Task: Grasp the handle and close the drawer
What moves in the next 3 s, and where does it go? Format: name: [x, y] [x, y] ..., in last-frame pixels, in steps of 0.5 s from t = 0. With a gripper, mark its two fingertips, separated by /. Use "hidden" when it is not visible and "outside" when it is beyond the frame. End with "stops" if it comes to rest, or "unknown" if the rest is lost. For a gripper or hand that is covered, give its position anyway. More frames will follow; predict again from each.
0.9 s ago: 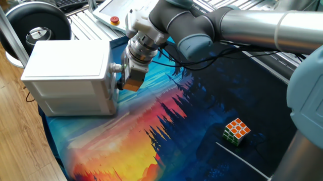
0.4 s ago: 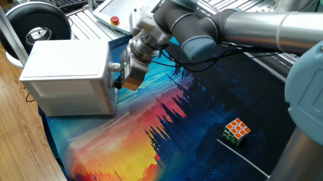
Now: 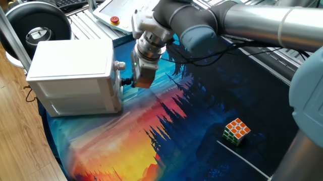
gripper: [131, 83]/[130, 82] [142, 86]/[138, 72] [148, 87]/[142, 68] [152, 79]/[151, 64] [155, 75]/[159, 61] [152, 73]/[160, 61] [155, 73]/[164, 61]

